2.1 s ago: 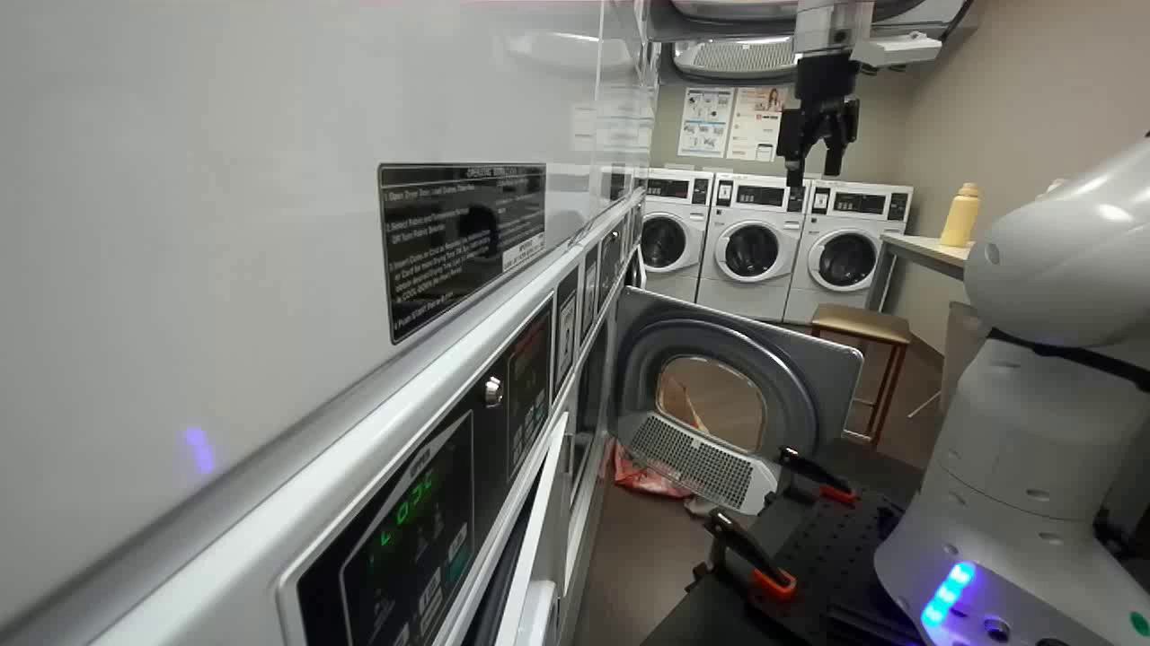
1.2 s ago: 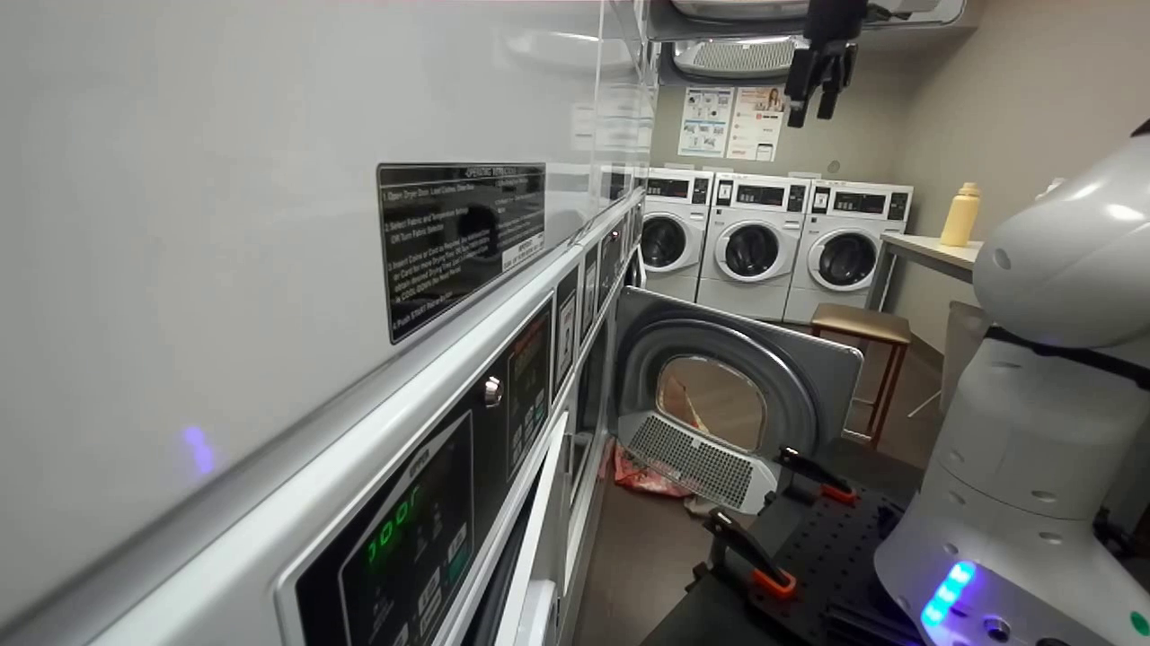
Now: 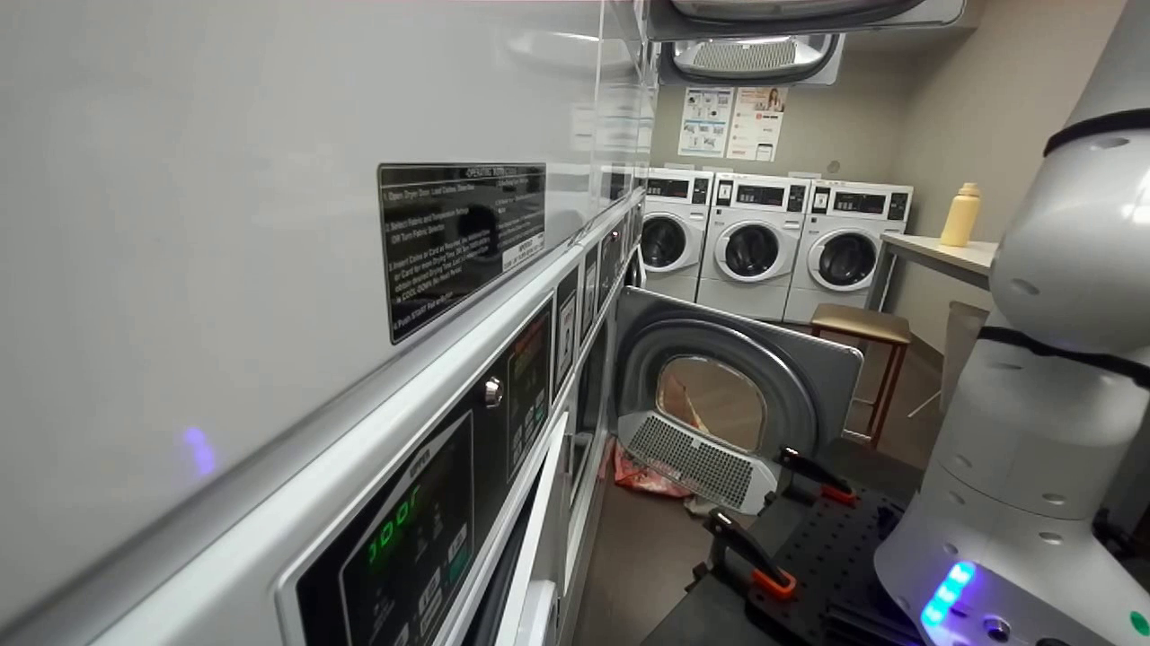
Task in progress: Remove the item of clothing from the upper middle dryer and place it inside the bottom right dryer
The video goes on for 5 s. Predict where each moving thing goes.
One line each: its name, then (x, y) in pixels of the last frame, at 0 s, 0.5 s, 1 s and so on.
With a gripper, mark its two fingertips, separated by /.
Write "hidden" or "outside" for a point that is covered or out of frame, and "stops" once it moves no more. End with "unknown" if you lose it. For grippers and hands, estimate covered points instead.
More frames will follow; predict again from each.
gripper: outside outside outside outside outside outside outside outside outside outside (747, 34)/(746, 33)

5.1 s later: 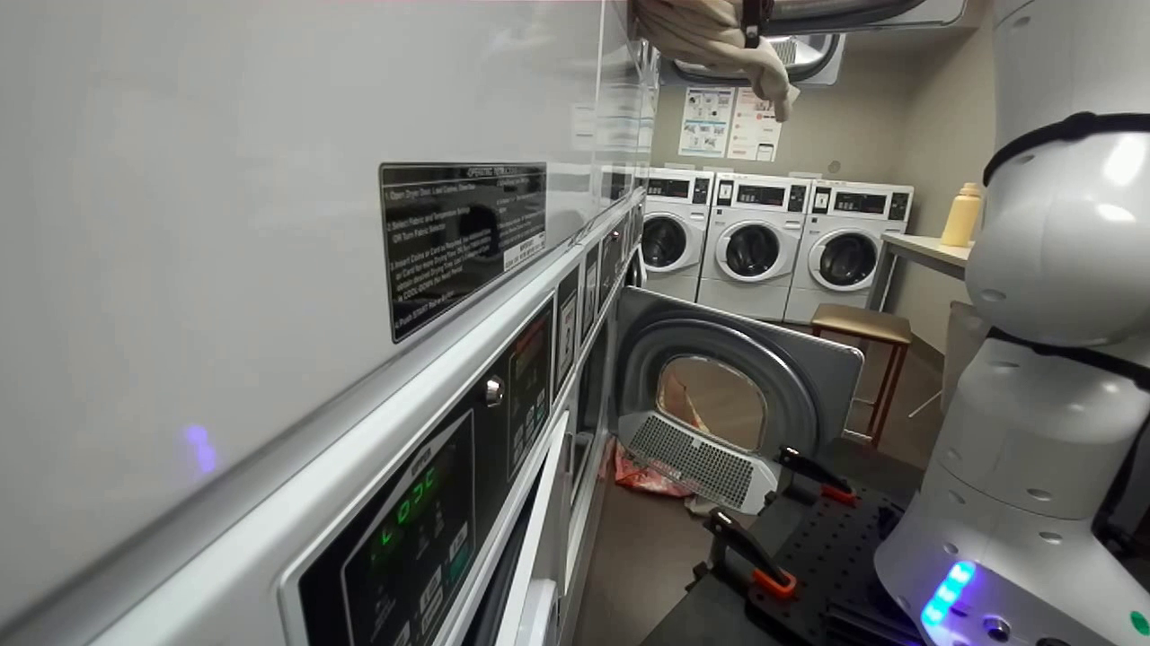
beige sweatshirt: (692, 29) (688, 100) (698, 217) (727, 392) (677, 408) (665, 402) (662, 421) (652, 454) (641, 488) (625, 484) (624, 482)
gripper: (751, 57)/(750, 56) (741, 125)/(740, 125) (737, 194)/(736, 194) (730, 255)/(730, 256) (717, 284)/(717, 285) (694, 265)/(693, 266) (693, 261)/(692, 262) (680, 328)/(679, 329) (658, 364)/(658, 366) (624, 363)/(623, 365) (617, 355)/(616, 358)

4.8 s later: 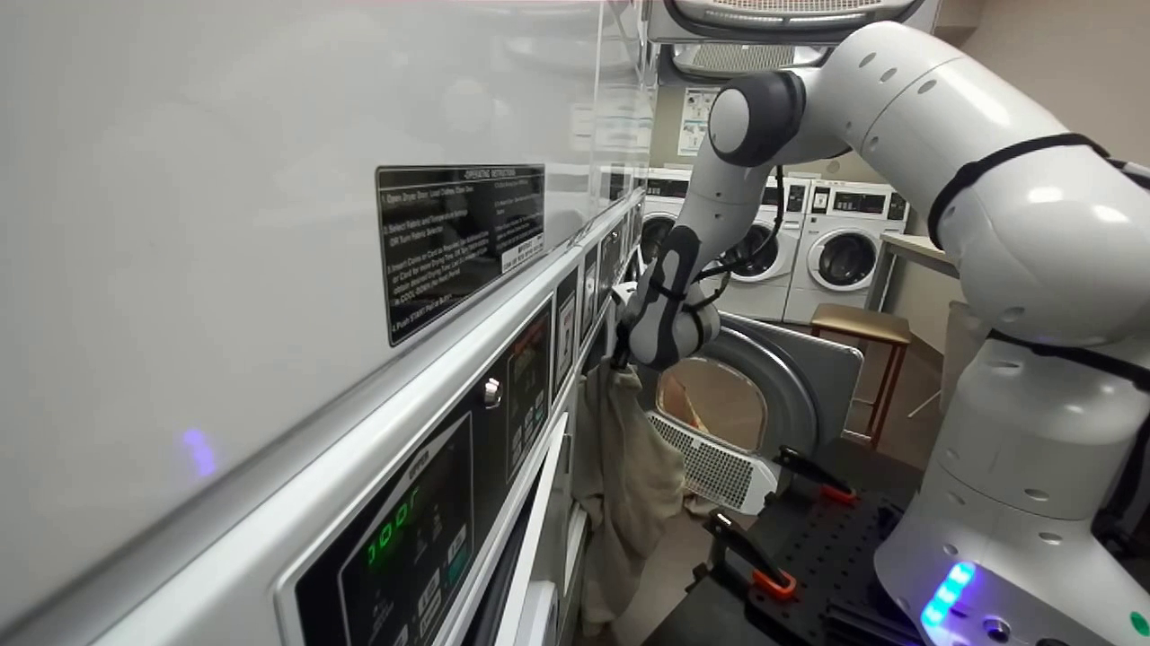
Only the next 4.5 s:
beige sweatshirt: (624, 484) (624, 479) (624, 562) (624, 583) stops
gripper: (614, 362)/(613, 364) (619, 349)/(619, 352) (618, 310)/(618, 331) (628, 306)/(626, 334) (649, 297)/(647, 317) (698, 244)/(695, 252) (716, 205)/(714, 210) (701, 162)/(700, 168) (703, 127)/(703, 132) (706, 125)/(705, 129)

